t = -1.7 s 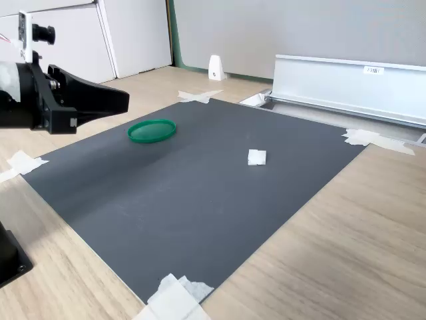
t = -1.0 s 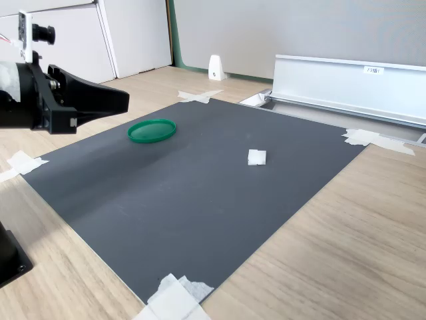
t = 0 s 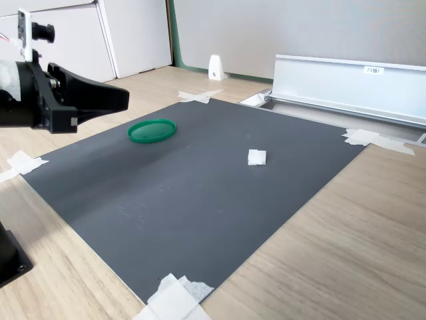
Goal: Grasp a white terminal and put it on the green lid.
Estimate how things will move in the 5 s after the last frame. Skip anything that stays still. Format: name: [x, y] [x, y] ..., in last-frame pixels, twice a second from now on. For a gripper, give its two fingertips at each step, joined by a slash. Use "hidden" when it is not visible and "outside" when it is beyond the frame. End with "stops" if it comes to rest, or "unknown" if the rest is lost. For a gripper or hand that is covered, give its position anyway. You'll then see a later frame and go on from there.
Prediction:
gripper: [121, 97]/[121, 97] [121, 70]/[121, 70] [147, 42]/[147, 42] [182, 80]/[184, 80] [210, 98]/[251, 103] [233, 126]/[276, 134] [233, 142]/[275, 151] [238, 146]/[280, 154] [238, 147]/[280, 156] [247, 149]/[270, 154] [250, 150]/[268, 154]

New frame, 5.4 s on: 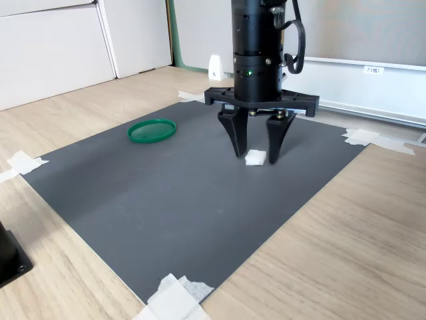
white terminal block: [256, 158] [256, 158] [256, 158] [254, 146] [206, 130] [157, 114] [150, 116] [154, 122] [158, 127] stops
gripper: [241, 148]/[276, 156] [238, 150]/[280, 160] [242, 154]/[276, 162] [248, 144]/[266, 148] [158, 101]/[174, 100] [140, 109]/[156, 108] [142, 116]/[157, 115] [132, 115]/[168, 113] [160, 69]/[171, 69] [172, 19]/[172, 19] [119, 80]/[119, 80]

